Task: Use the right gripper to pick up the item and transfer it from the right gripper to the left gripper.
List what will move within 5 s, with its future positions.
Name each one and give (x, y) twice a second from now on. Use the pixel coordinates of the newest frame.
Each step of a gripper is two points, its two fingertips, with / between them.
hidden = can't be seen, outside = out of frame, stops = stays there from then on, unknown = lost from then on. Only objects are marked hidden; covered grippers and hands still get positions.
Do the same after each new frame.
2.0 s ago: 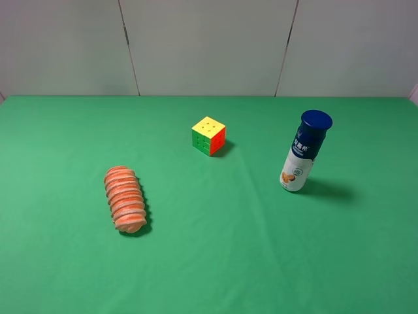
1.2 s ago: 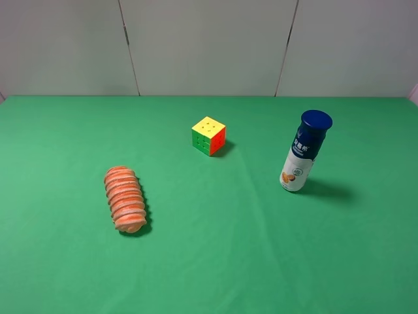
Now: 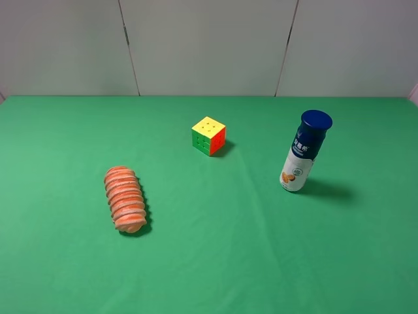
blue and white yogurt bottle: (305, 151) (305, 151) (306, 151) (306, 151) (305, 151) (305, 151) (305, 151) (305, 152) (305, 139) (305, 105) (288, 96)
right gripper: outside (351, 111)/(417, 112) (324, 113)/(383, 114) (295, 118)/(347, 121) (286, 126)/(337, 131) (284, 141)/(335, 146) (283, 144)/(329, 148) (293, 145)/(323, 147) (295, 129)/(320, 135) (298, 89)/(313, 107) (285, 81)/(295, 102)

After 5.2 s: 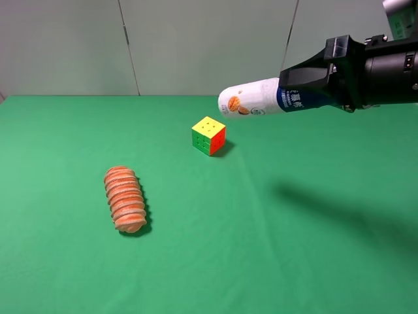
blue and white yogurt bottle: (282, 94) (285, 90) (285, 90) (283, 92) (280, 93) (278, 95) (276, 97) (273, 101) (270, 104) stops
right gripper: (280, 80)/(289, 101) (282, 75)/(291, 98) (282, 73)/(291, 97) (281, 75)/(289, 98) (279, 76)/(287, 100) (277, 77)/(286, 101) (275, 79)/(284, 103) (273, 81)/(282, 106) (270, 83)/(279, 108) stops
left gripper: outside outside outside outside outside outside outside outside (214, 77)/(221, 149) (230, 77)/(239, 143) (246, 81)/(254, 138)

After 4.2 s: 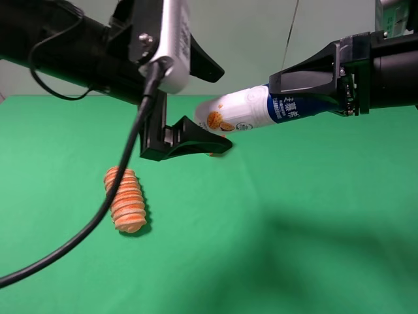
right gripper: (270, 84)/(279, 109) (270, 84)/(279, 109) (270, 84)/(279, 109) (269, 78)/(283, 107) (267, 66)/(290, 103) (283, 38)/(318, 65) (356, 33)/(391, 44) outside outside outside outside
left gripper: (221, 75)/(231, 145) (237, 79)/(247, 141) (254, 83)/(262, 136) (262, 85)/(269, 133) (260, 86)/(267, 132) stops

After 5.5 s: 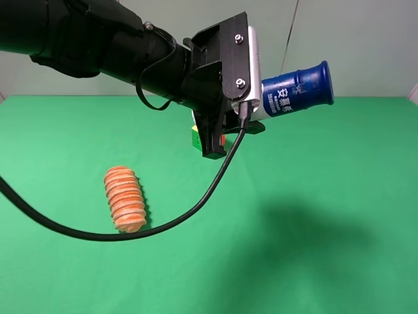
blue and white yogurt bottle: (264, 99) (263, 98) (259, 93) (220, 66) (120, 39) (45, 94) (32, 125) (57, 145) (69, 148) (72, 154) (75, 158)
left gripper: (257, 82)/(265, 128) (256, 81)/(265, 127) (252, 77)/(262, 122) (217, 54)/(232, 94) (127, 39)/(149, 66) (55, 96)/(76, 114) (36, 118)/(59, 134) (60, 138)/(78, 152) (71, 143)/(89, 156) (72, 147)/(91, 161) (64, 134)/(91, 153)

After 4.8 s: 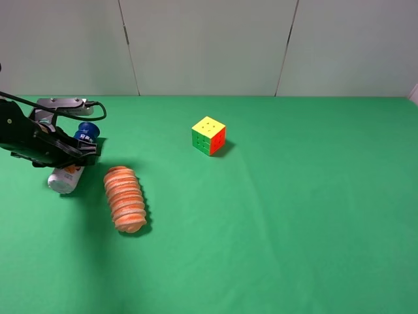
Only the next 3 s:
left gripper: (66, 139)/(93, 160) (60, 122)/(87, 138) outside outside outside outside outside

